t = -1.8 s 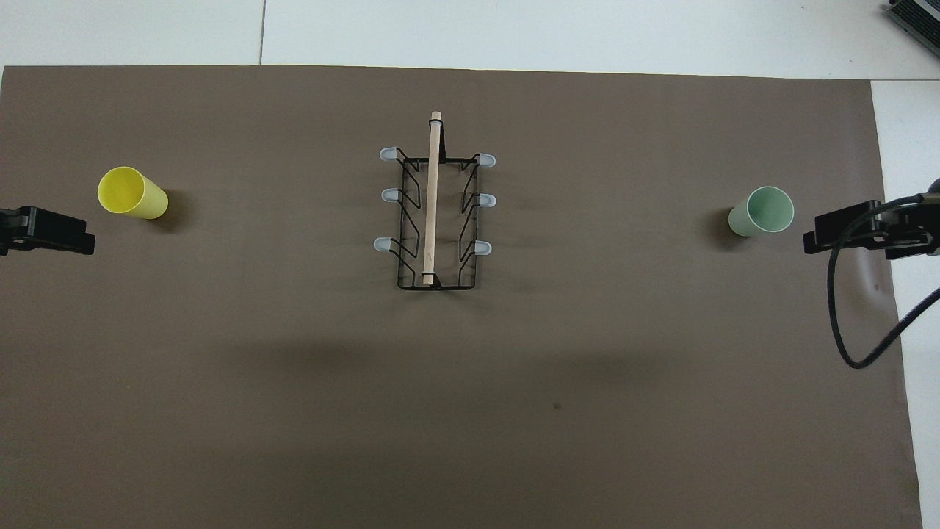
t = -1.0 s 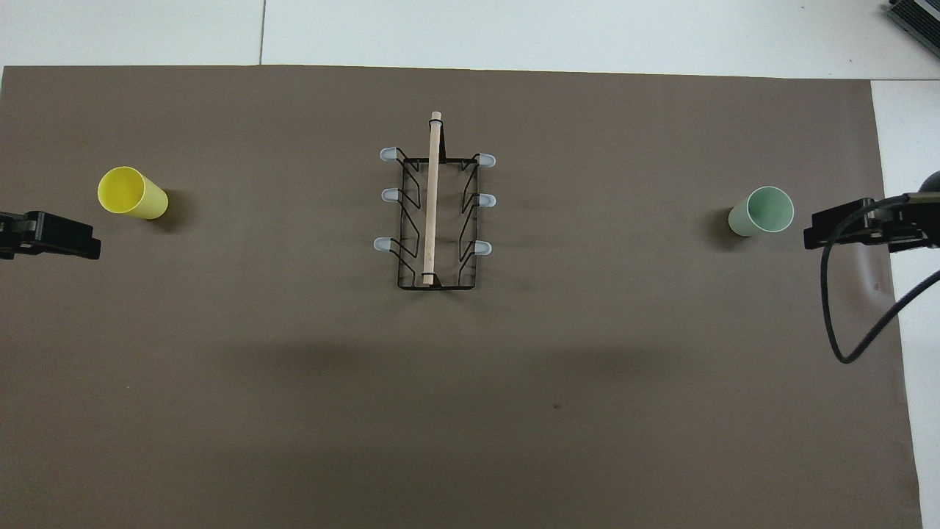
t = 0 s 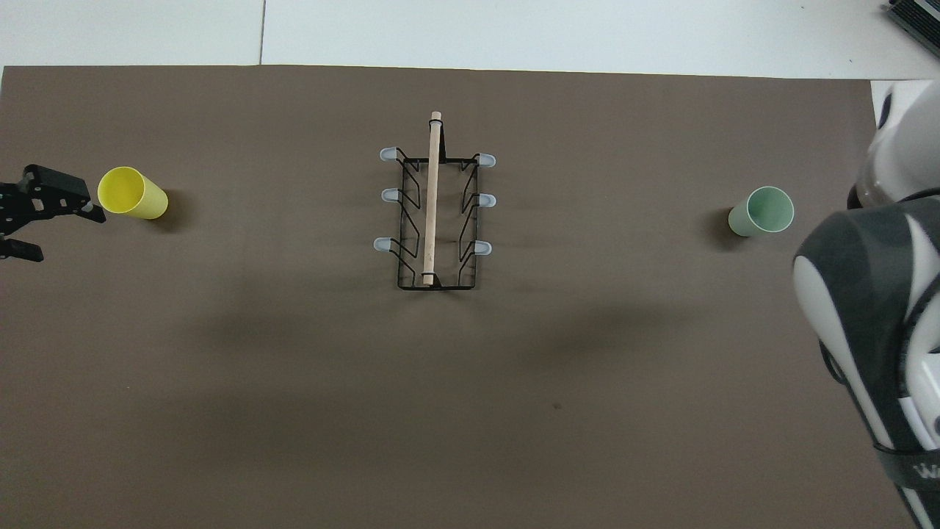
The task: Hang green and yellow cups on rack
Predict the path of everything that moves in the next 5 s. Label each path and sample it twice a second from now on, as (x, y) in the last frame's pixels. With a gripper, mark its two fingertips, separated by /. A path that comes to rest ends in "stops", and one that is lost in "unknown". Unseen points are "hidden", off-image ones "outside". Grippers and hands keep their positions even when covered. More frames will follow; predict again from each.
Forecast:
yellow cup: (132, 194) (132, 194) (132, 194) (132, 194) (132, 194) (134, 195) (136, 195) (138, 194) (138, 194) (144, 188) (122, 161)
pale green cup: (762, 212) (762, 212) hidden (762, 212) (762, 212) (762, 212) (762, 212) (762, 212) (769, 214) (777, 220) (781, 223)
robot's left gripper: (96, 216)/(37, 252) (101, 185)/(70, 236) (81, 168)/(77, 222) (78, 171)/(86, 222) (109, 181)/(123, 228) (117, 187)/(131, 232) (121, 185)/(135, 230) (125, 185)/(141, 230) (138, 179)/(155, 222) (155, 179)/(168, 209) (133, 148)/(148, 183)
robot's right gripper: (894, 214)/(824, 258) (863, 186)/(839, 257) (784, 175)/(792, 238) (746, 184)/(762, 238) (714, 188)/(733, 238) (715, 188)/(734, 236) (724, 194)/(743, 241) (744, 193)/(763, 240) (755, 193)/(775, 239) (762, 199)/(776, 232) (763, 196)/(771, 233)

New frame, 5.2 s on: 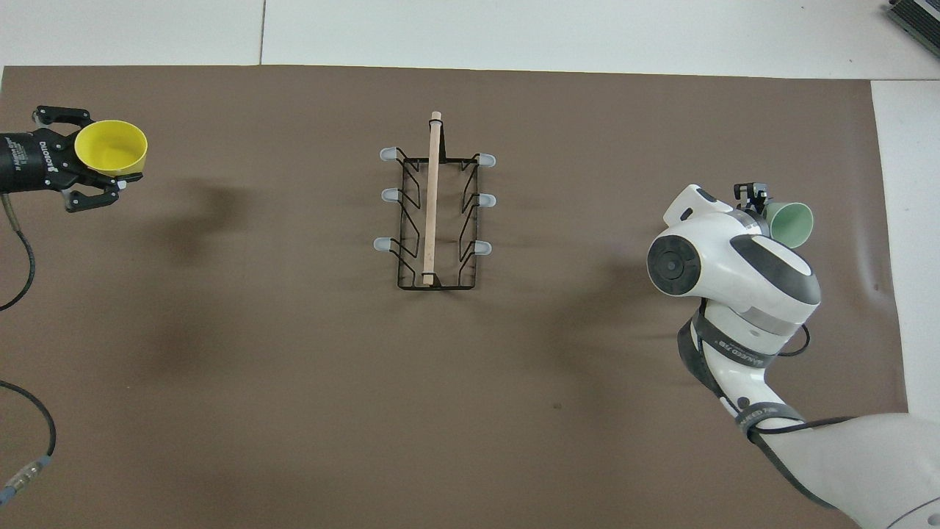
yellow cup: (112, 148) (173, 150) (245, 168) hidden (298, 166) (330, 182) (367, 203) (367, 220) (381, 237) (387, 239) (389, 246)
pale green cup: (783, 225) hidden (685, 197) (653, 187) (649, 190) (693, 198) (754, 224) (692, 238) (595, 223) (544, 237) (515, 244)
robot's left gripper: (122, 133)/(136, 173) (177, 128)/(176, 173) (244, 135)/(225, 178) (293, 142)/(257, 174) (322, 153)/(280, 175) (347, 160)/(306, 181) (382, 181)/(345, 202) (378, 197)/(341, 219) (384, 198)/(331, 232) (370, 174)/(310, 206) (348, 159)/(290, 187)
robot's right gripper: (769, 200)/(770, 238) (748, 199)/(736, 239) (695, 177)/(674, 218) (645, 169)/(624, 212) (641, 169)/(623, 215) (676, 173)/(661, 224) (737, 193)/(727, 250) (684, 204)/(670, 261) (587, 189)/(563, 241) (537, 212)/(514, 257) (516, 216)/(494, 257)

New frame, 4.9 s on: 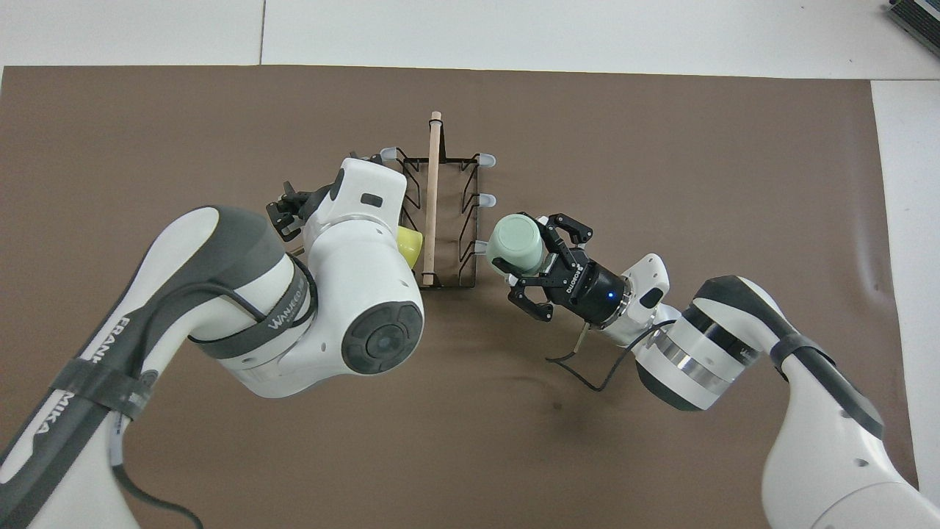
pale green cup: (517, 244) (496, 242) (496, 243) (486, 250) stops
robot's left gripper: (352, 158)/(293, 186) (343, 178)/(299, 202) (340, 221)/(329, 226) (369, 240)/(358, 245) (378, 231)/(366, 236) (282, 227)/(268, 231) (179, 230)/(156, 233) (105, 221)/(61, 224) (109, 211)/(28, 215) (87, 225)/(4, 226) (83, 235)/(0, 236)
robot's right gripper: (516, 217)/(494, 258) (496, 215)/(473, 255) (497, 215)/(474, 254) (484, 223)/(462, 262) (489, 221)/(463, 264) (498, 218)/(467, 268) (494, 200)/(460, 251) (536, 176)/(497, 238) (615, 144)/(584, 215) (631, 165)/(610, 237) (691, 211)/(675, 280)

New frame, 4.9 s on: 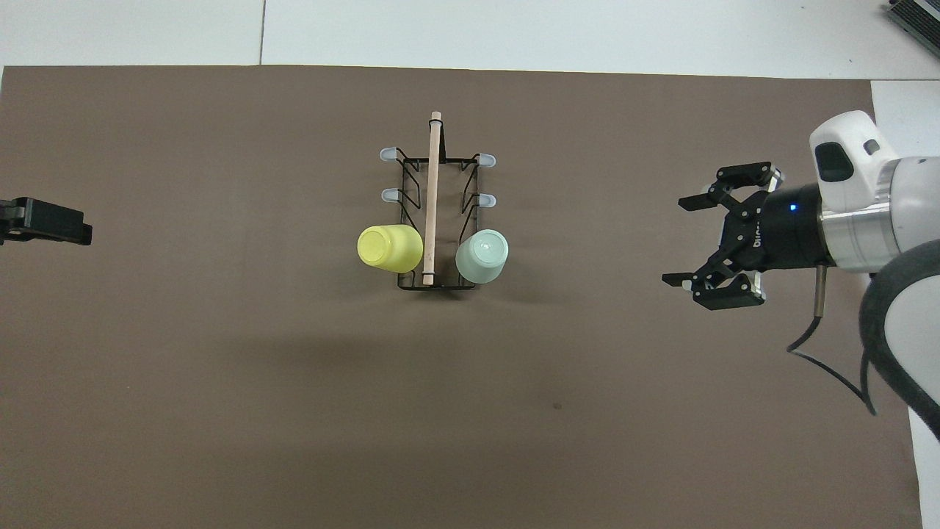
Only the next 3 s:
robot's left gripper: (82, 234)/outside (95, 238)/(13, 237) stops
robot's right gripper: (682, 207)/(667, 276) (767, 232)/(737, 292) (815, 261)/(758, 292) (854, 247)/(792, 269) (871, 245)/(800, 256) (861, 233)/(786, 240) (865, 236)/(790, 236)

